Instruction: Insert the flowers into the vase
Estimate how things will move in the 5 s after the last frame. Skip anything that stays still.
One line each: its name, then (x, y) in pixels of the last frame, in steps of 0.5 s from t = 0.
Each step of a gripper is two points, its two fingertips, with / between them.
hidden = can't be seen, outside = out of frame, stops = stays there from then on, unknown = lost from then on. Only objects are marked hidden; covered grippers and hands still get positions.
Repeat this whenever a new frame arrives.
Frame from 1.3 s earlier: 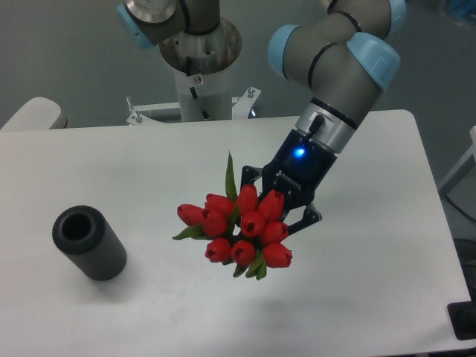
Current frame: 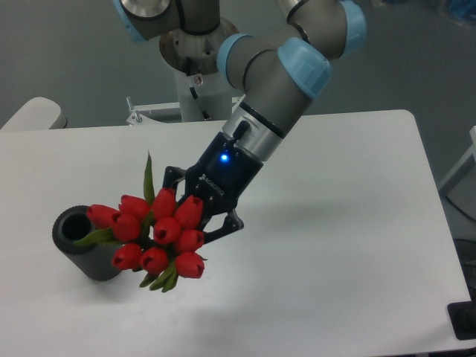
red tulip bouquet: (149, 234) (109, 216) (62, 160) (50, 166) (38, 171) (27, 177) (40, 196) (53, 211) (49, 218) (44, 217) (42, 216)
gripper: (171, 256)/(156, 242) (135, 241)/(119, 226) (87, 194)/(71, 177) (47, 176)/(34, 159) (28, 182)/(18, 165) (42, 201)/(33, 184) (60, 215)/(52, 199) (74, 230)/(66, 214) (90, 243)/(70, 202) (105, 242)/(85, 201) (157, 238)/(134, 203)

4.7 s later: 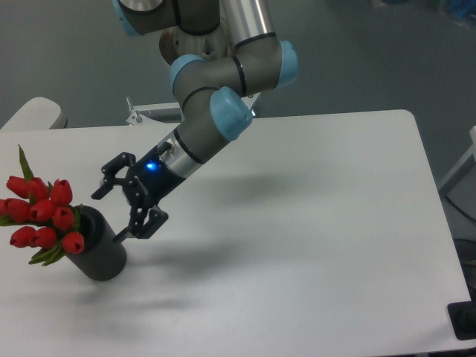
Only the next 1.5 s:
gripper: (113, 240)/(93, 200) (194, 237)/(167, 205) (305, 241)/(264, 217) (354, 248)/(313, 220)

